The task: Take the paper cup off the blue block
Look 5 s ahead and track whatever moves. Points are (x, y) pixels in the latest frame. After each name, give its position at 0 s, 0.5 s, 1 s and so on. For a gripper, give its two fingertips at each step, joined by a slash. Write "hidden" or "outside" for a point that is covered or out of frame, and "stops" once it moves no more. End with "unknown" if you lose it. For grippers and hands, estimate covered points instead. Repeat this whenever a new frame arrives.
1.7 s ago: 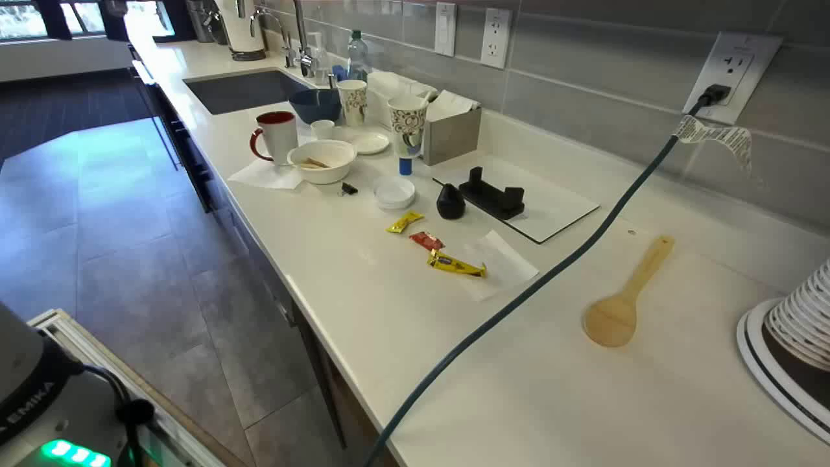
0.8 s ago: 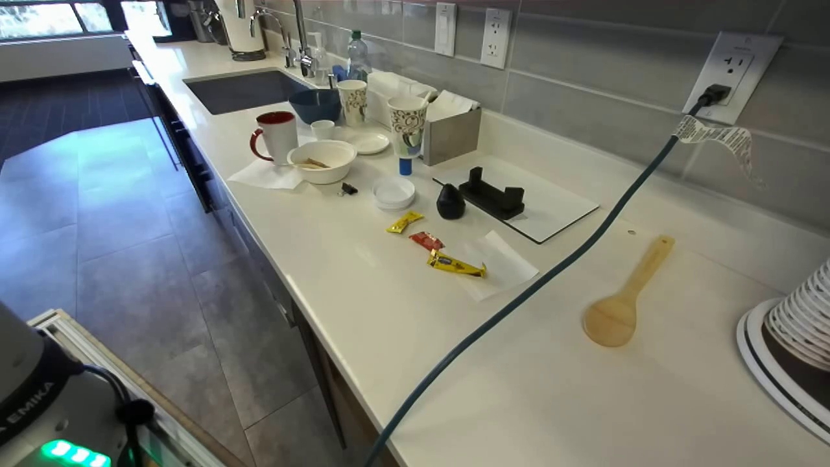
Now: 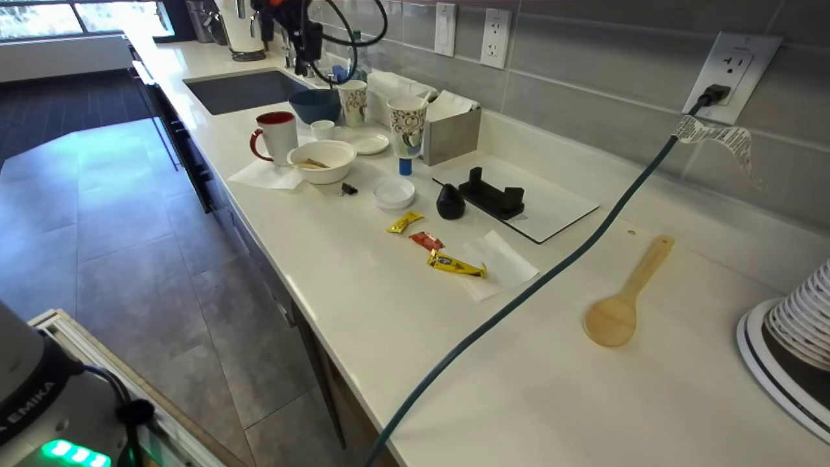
patterned paper cup: (407, 126) (407, 126) (407, 126) (407, 126) (407, 127) (403, 133) (396, 143) stops
gripper: (300, 73)/(270, 43) (347, 117)/(329, 87) (347, 115)/(330, 85) (357, 129)/(344, 98) (365, 147)/(355, 117) (369, 155)/(361, 126) (373, 160)/(365, 132) (375, 159)/(368, 131) (377, 160)/(370, 131) (373, 160)/(366, 131) (368, 160)/(361, 131)

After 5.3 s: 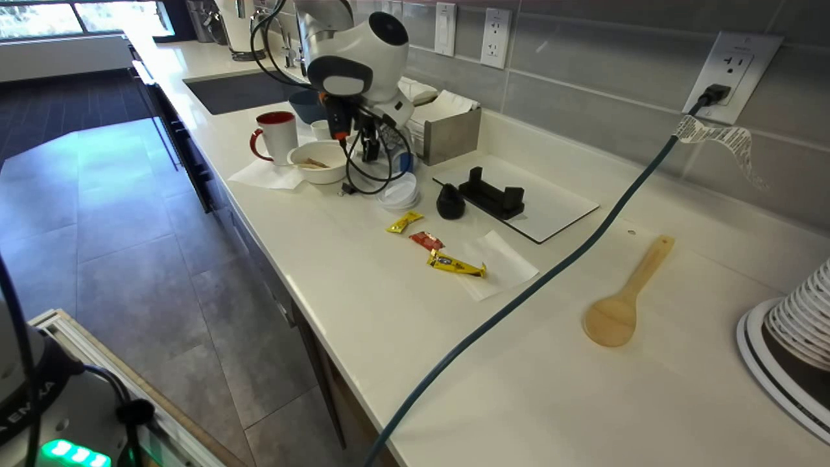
gripper: (366, 160)/(358, 131) (366, 155)/(358, 126) (368, 141)/(360, 110) (372, 127)/(363, 98) (381, 119)/(373, 100) (373, 103)/(362, 90) (375, 103)/(366, 92) (369, 91)/(369, 90) (380, 102)/(379, 104) (386, 111)/(385, 114) (390, 117)/(389, 122)

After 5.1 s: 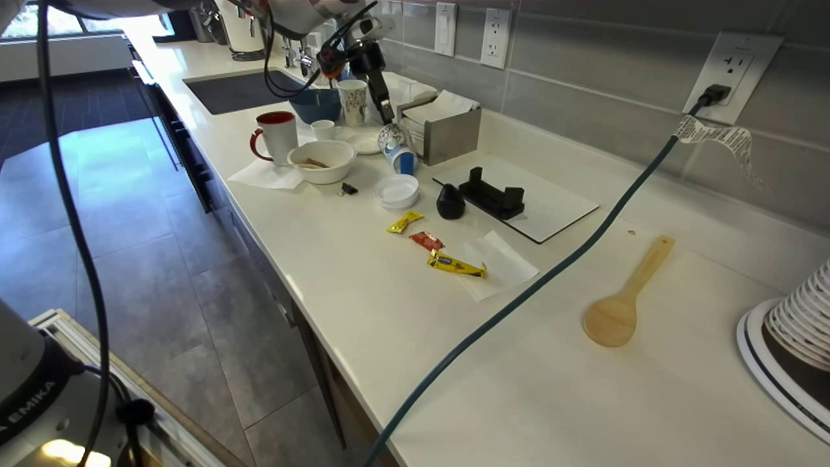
blue block: (406, 163) (408, 167) (409, 170) (411, 172) (412, 174) (413, 176) stops
gripper: (391, 118)/(390, 123) (394, 124)/(392, 129) (397, 127)/(397, 131) (402, 127)/(401, 129) (403, 128)/(403, 131) (404, 133)/(404, 135) (406, 134)/(405, 134) (406, 125)/(406, 125) stops

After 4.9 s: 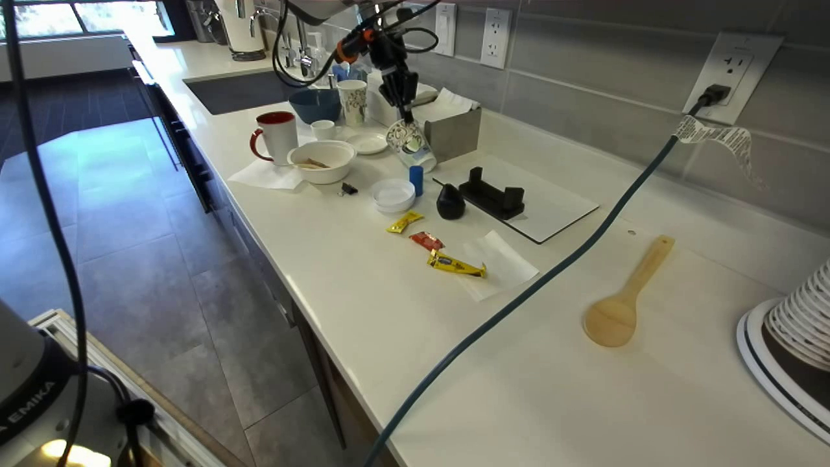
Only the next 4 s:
patterned paper cup: (410, 147) (404, 145) (396, 140) (388, 135) (380, 141) (378, 145) (381, 147) stops
gripper: (410, 121)/(410, 121) (405, 120)/(404, 120) (398, 115)/(397, 115) (395, 110)/(394, 110) (389, 119)/(388, 119) (390, 129)/(389, 128) (395, 133)/(388, 124) (400, 141)/(381, 117) (387, 109)/(371, 83)

